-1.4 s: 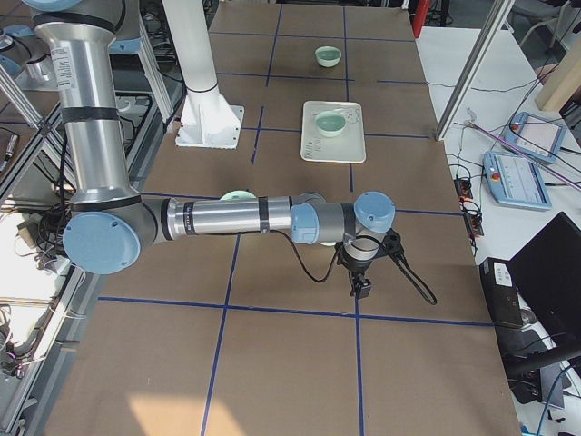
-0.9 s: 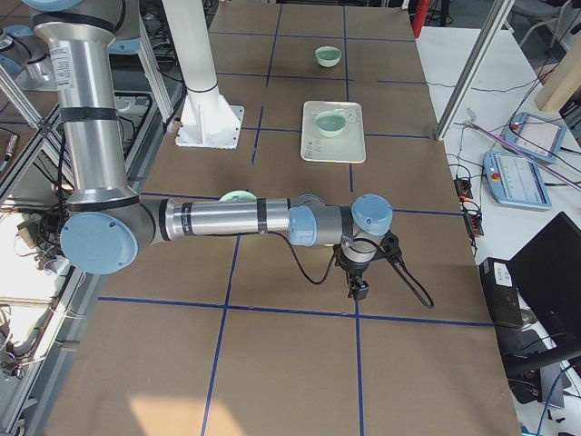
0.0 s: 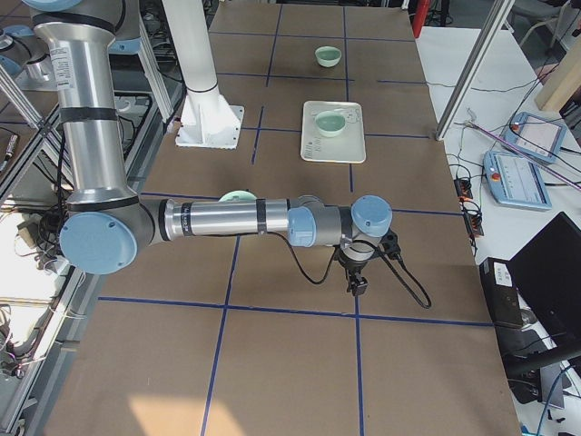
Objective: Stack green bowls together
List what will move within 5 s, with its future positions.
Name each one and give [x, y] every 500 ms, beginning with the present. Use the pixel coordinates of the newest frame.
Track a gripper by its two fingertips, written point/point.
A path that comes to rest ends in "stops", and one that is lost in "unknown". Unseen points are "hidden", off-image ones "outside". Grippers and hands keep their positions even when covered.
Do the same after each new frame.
small green bowl: [329, 231] [329, 231] [329, 231] [329, 231] [329, 227] [332, 214] [333, 189] [332, 155] [331, 120] stops
right gripper: [354, 296]/[348, 292] [347, 279]/[343, 273] [339, 262]/[338, 254] [334, 258]/[334, 248] [332, 254]/[332, 244] [333, 238]/[333, 231] [330, 210]/[330, 204] [325, 171]/[326, 167] [319, 133]/[321, 130] [320, 123]/[321, 120] [322, 125]/[323, 121]

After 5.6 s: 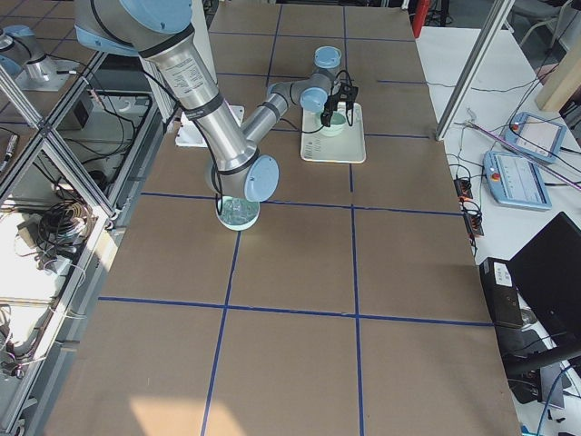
small green bowl: [328, 56] [328, 56] [328, 56] [331, 58] [339, 63] [336, 86] [333, 104] [331, 108] [331, 112] stops
right gripper: [325, 127]/[326, 122] [326, 136]/[327, 131] [328, 145]/[328, 139] [328, 151]/[328, 145] [328, 152]/[328, 147] [332, 171]/[332, 165] [333, 186]/[333, 180] [333, 187]/[333, 181] [333, 188]/[333, 182] [336, 196]/[335, 189] [352, 243]/[350, 238]
left gripper: outside outside outside [330, 54]/[330, 51] [338, 59]/[338, 56] [335, 81]/[335, 78] [332, 97]/[332, 94] [331, 100]/[331, 97] [331, 100]/[331, 96] [331, 100]/[331, 95] outside

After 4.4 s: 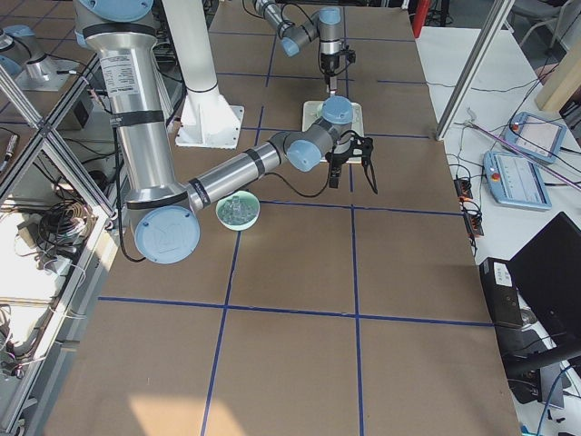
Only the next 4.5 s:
right gripper: [333, 189]/[333, 183] [350, 237]/[347, 231] [367, 284]/[362, 280] [371, 301]/[364, 296] [369, 305]/[361, 301] [362, 302]/[355, 297] [355, 299]/[349, 294] [353, 296]/[347, 292] [353, 294]/[347, 290] [353, 291]/[348, 287]

